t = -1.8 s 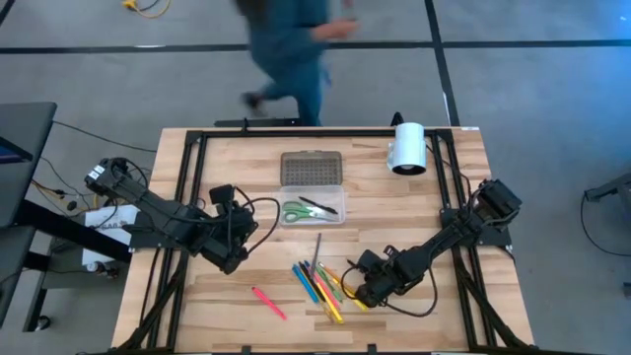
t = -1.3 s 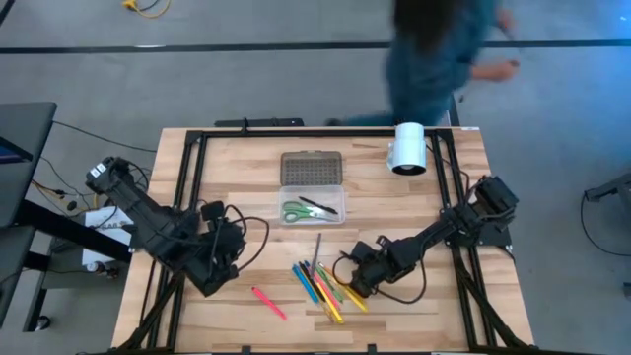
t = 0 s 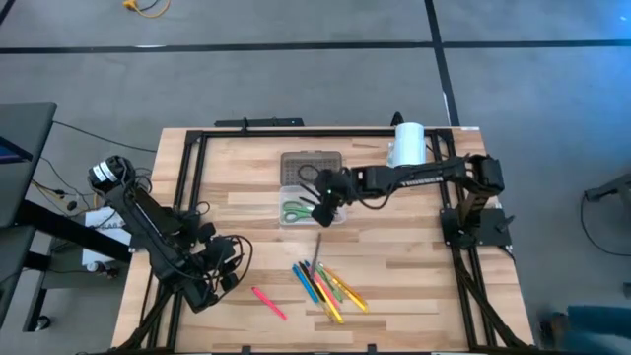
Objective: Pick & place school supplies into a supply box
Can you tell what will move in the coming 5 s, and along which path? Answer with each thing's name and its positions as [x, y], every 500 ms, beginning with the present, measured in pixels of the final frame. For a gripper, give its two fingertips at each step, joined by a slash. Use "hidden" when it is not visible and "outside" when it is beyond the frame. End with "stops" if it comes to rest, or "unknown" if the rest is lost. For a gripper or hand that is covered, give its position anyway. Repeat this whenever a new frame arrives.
robot's left gripper: [239, 243]/[244, 254] [239, 243]/[244, 253] [238, 244]/[243, 254] [240, 246]/[245, 257] [259, 271]/[258, 283] [270, 285]/[265, 296] [269, 292]/[263, 302] [269, 296]/[262, 305] [269, 293]/[265, 300] [266, 294]/[265, 296] [268, 292]/[267, 295]
robot's right gripper: [319, 200]/[320, 199] [315, 203]/[316, 202] [318, 208]/[319, 206] [316, 210]/[319, 205] [319, 225]/[320, 218] [347, 251]/[349, 243] [376, 262]/[380, 254] [390, 269]/[394, 262] [391, 268]/[396, 262] stops

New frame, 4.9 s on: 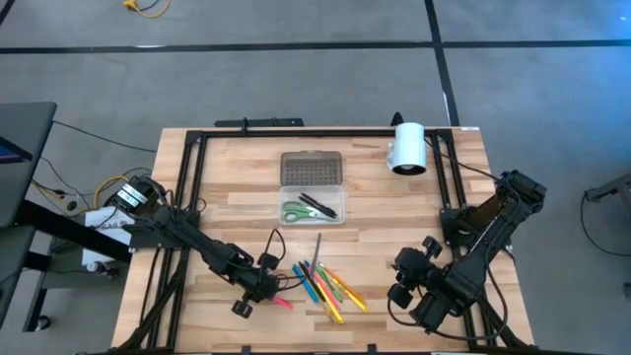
pink highlighter: [272, 297] [277, 292] [291, 278] [305, 245] [314, 203] stops
robot's left gripper: [267, 292]/[266, 295] [272, 289]/[271, 291] [290, 282]/[289, 285] [308, 241]/[308, 244] [309, 202]/[309, 204] [311, 195]/[310, 199] [309, 195]/[308, 204] [296, 216]/[294, 225] [278, 220]/[278, 229] [261, 222]/[261, 230] [252, 220]/[253, 229]
robot's right gripper: [393, 265]/[398, 258] [393, 264]/[397, 257] [393, 264]/[397, 257] [392, 265]/[397, 258] [390, 264]/[394, 257] [384, 257]/[389, 251] [379, 260]/[383, 253] [352, 271]/[355, 264] [333, 279]/[336, 272] [314, 253]/[319, 249] [312, 260]/[318, 257]

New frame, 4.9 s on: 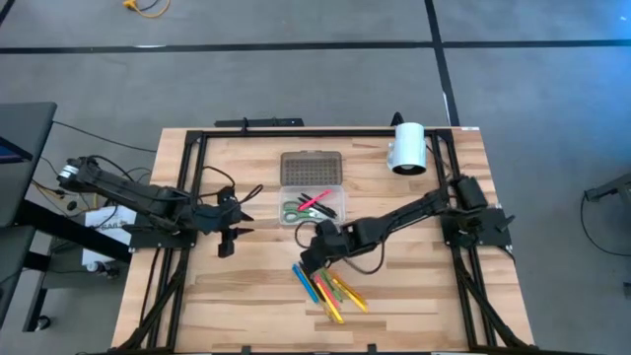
orange pencil: [343, 284] [343, 284] [343, 284] [348, 281] [373, 265] [391, 257] [403, 247] [409, 240] stops
robot's left gripper: [254, 221]/[254, 230] [252, 219]/[252, 227] [252, 218]/[252, 227] [252, 218]/[252, 227] [252, 218]/[252, 227] [252, 217]/[252, 225] [252, 217]/[252, 225] [252, 216]/[252, 225] [253, 214]/[254, 223] [253, 210]/[254, 218] [253, 206]/[255, 214]
robot's right gripper: [313, 258]/[319, 256] [314, 258]/[320, 256] [315, 259]/[321, 258] [321, 260]/[322, 260] [320, 260]/[321, 260] [316, 261]/[316, 261] [312, 261]/[313, 261] [311, 244]/[312, 243] [316, 208]/[317, 207] [317, 203]/[318, 202] [316, 205]/[319, 199]

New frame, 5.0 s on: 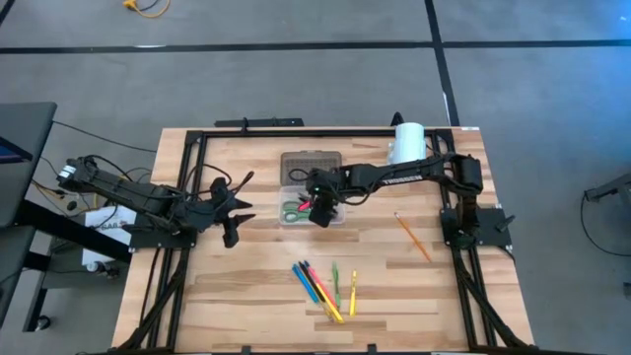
blue highlighter: [306, 284] [306, 284] [306, 284] [306, 284] [305, 284] [302, 283] [297, 279] [293, 277] [282, 269] [280, 253] [293, 224]
robot's left gripper: [253, 206]/[255, 214] [256, 209]/[258, 217] [283, 252]/[281, 261] [304, 280]/[300, 288] [306, 281]/[301, 288] [305, 279]/[301, 286] [293, 281]/[292, 283] [290, 279]/[290, 283] [282, 271]/[282, 275] [281, 255]/[281, 258] [300, 217]/[301, 220]
robot's right gripper: [316, 205]/[319, 199] [330, 213]/[333, 205] [362, 215]/[367, 208] [388, 232]/[393, 225] [399, 247]/[405, 241] [405, 253]/[411, 248] [405, 252]/[410, 246] [406, 250]/[411, 244] [405, 247]/[411, 241] [402, 241]/[407, 236] [398, 237]/[404, 232]

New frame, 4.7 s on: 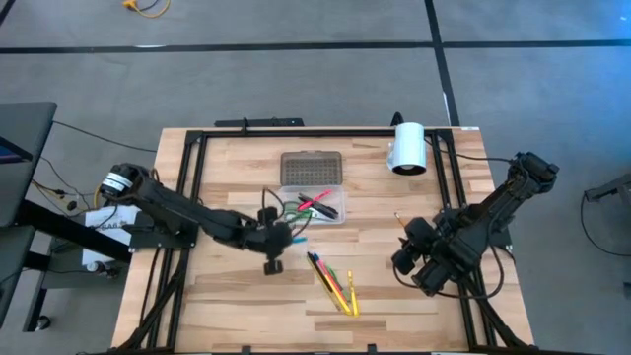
blue highlighter: [285, 243] [299, 211] [302, 211] hidden hidden hidden hidden hidden [306, 220] stops
robot's left gripper: [289, 240]/[289, 243] [300, 207]/[301, 210] [305, 205]/[306, 208] [310, 206]/[311, 215] [321, 221]/[320, 232] [322, 225]/[320, 236] [319, 234]/[317, 245] [310, 233]/[308, 245] [286, 210]/[286, 222] [262, 198]/[264, 210] [249, 206]/[252, 217]
robot's right gripper: [400, 238]/[406, 233] [397, 237]/[403, 232] [395, 234]/[401, 229] [394, 234]/[400, 229] [407, 239]/[414, 237] [410, 236]/[417, 233] [407, 233]/[413, 229] [407, 237]/[413, 234] [411, 247]/[417, 243] [415, 251]/[420, 248] [413, 250]/[416, 249]

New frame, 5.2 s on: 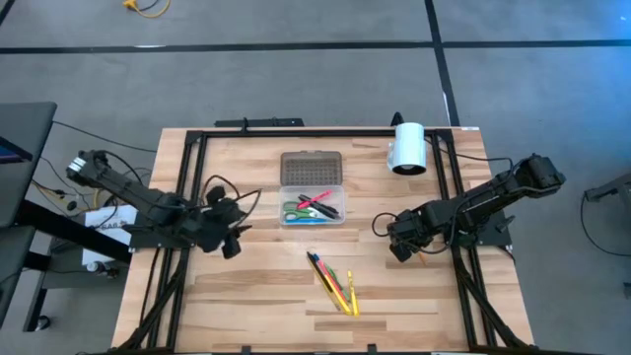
orange pencil: [409, 239] [401, 238] hidden hidden [371, 251] [353, 251] [338, 232] [323, 213] [314, 201] stops
robot's left gripper: [248, 215]/[251, 226] [250, 223]/[253, 231] [251, 220]/[254, 228] [252, 220]/[255, 228] [252, 220]/[255, 228] [252, 219]/[255, 228] [253, 220]/[256, 228] [254, 218]/[257, 226] [254, 218]/[257, 226] [254, 217]/[257, 225] [264, 224]/[266, 233]
robot's right gripper: [413, 249]/[415, 248] [400, 251]/[401, 251] [384, 253]/[384, 253] [382, 255]/[382, 255] [375, 264]/[375, 264] [359, 257]/[359, 257] [338, 211]/[338, 211] [321, 206]/[321, 206] [321, 206]/[321, 205] [320, 209]/[323, 202] [331, 214]/[333, 206]

